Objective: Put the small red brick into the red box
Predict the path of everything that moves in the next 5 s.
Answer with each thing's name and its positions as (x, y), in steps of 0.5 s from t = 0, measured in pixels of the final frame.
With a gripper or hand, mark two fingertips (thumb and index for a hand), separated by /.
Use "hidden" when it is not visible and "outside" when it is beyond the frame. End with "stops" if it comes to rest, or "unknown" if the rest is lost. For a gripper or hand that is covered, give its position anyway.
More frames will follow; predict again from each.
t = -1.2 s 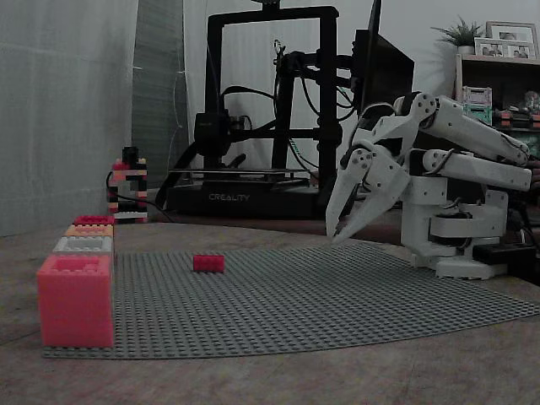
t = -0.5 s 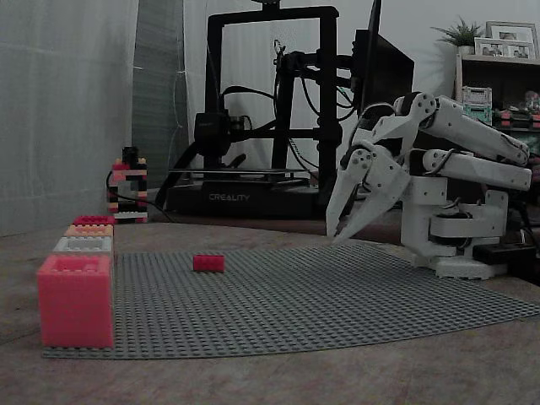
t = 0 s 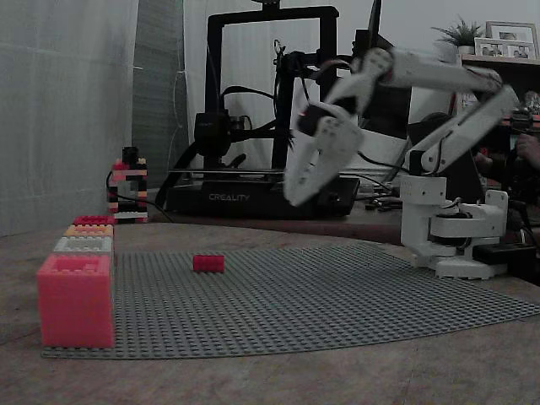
small red brick: (208, 263) (208, 263) (208, 263) (208, 263) (208, 263) (208, 263) (173, 239) (137, 214) (107, 195) (99, 204) (92, 217)
human hand: (518, 150)/(521, 139) (505, 146)/(505, 133) (499, 147)/(498, 133) (497, 147)/(496, 134) (495, 148)/(494, 134) (494, 149)/(492, 135) (491, 149)/(489, 137) (489, 150)/(486, 138) (486, 151)/(483, 140) stops
gripper: (289, 202)/(288, 202) (234, 225)/(219, 223) (220, 244)/(198, 246) (219, 258)/(199, 261) (218, 266)/(197, 270) (208, 269)/(193, 272) (190, 259)/(186, 259) (130, 199)/(126, 196) (105, 202)/(102, 198) (97, 207)/(93, 203) (96, 211)/(89, 202)

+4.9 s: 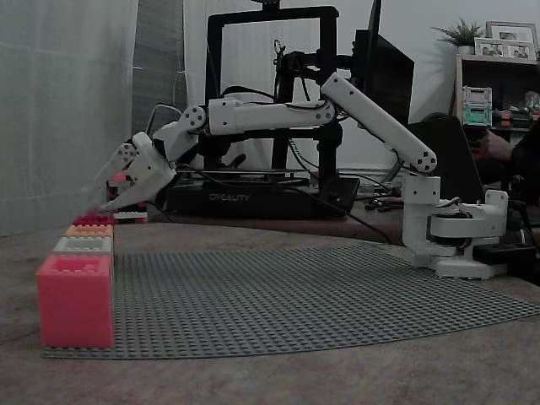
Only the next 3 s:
human hand: (482, 152)/(480, 140) (488, 148)/(485, 136) (514, 145)/(512, 134) outside outside outside (512, 197)/(508, 191)
gripper: (96, 210)/(91, 204) (100, 212)/(100, 211) (156, 170)/(156, 170) (304, 232)/(304, 232) (331, 238)/(331, 238) stops

